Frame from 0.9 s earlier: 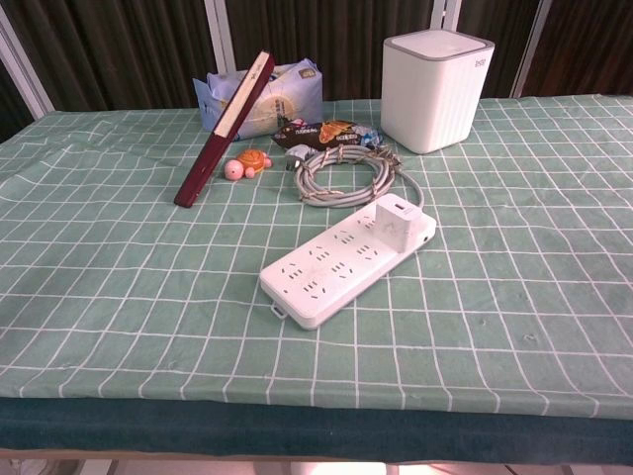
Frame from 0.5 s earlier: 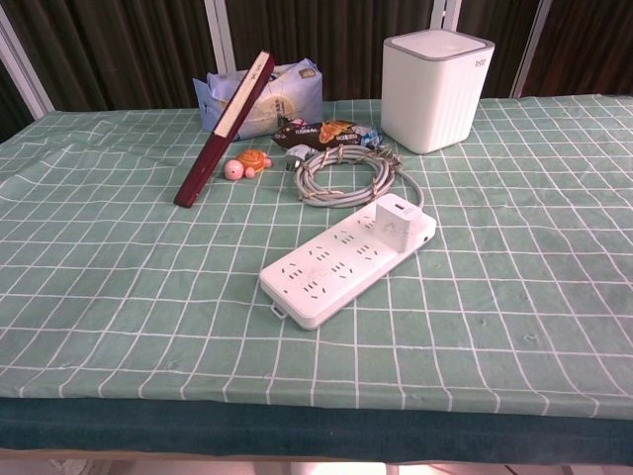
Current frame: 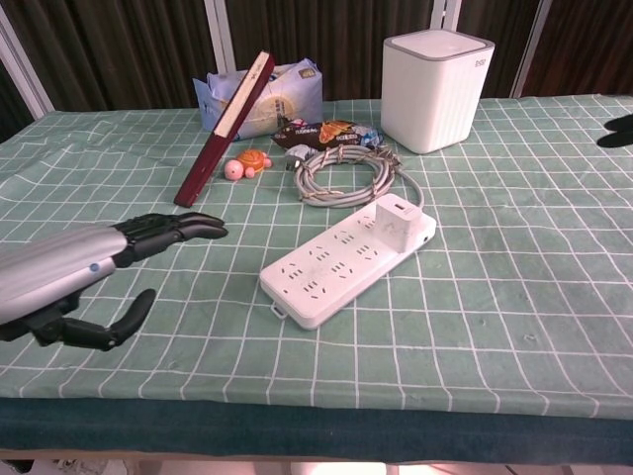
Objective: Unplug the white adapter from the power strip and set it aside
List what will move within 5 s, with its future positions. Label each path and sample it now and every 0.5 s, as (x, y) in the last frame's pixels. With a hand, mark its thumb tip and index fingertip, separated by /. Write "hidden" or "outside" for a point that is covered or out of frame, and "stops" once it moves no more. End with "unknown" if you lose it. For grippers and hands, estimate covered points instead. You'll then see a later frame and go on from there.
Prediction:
left robot hand: (151, 292)/(226, 233) (258, 294)/(316, 245) (273, 310)/(331, 264) (278, 322)/(337, 279) (275, 325)/(334, 283) (272, 328)/(332, 286) (272, 328)/(332, 286) (272, 329)/(333, 286) (272, 330)/(333, 288) (273, 332)/(334, 289) (276, 334)/(338, 290)
right robot hand: (631, 247)/(597, 142) (542, 270)/(461, 164) (485, 275)/(408, 175) (438, 275)/(370, 186) (416, 266)/(359, 196) (415, 256)/(363, 203) (414, 258)/(366, 209) (409, 256)/(371, 218) (408, 254)/(374, 222) (410, 256)/(376, 223) (414, 259)/(381, 226)

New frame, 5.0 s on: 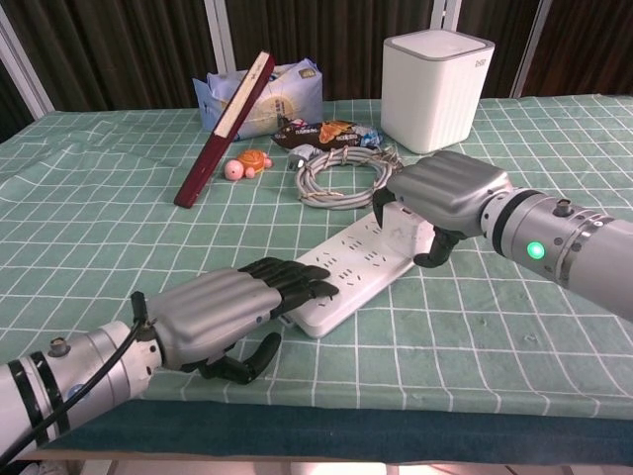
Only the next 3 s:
white adapter: (405, 230) (407, 227) (413, 220) (507, 204) (591, 244) (531, 233) (531, 233)
left robot hand: (276, 334)/(338, 290) (277, 335)/(339, 290) (279, 335)/(340, 291) (270, 303)/(334, 255) (255, 288)/(321, 238) (220, 273)/(283, 202) outside
right robot hand: (414, 259)/(382, 227) (416, 257)/(384, 224) (420, 253)/(389, 217) (518, 235)/(478, 199) (616, 271)/(558, 240) (631, 252)/(520, 195) outside

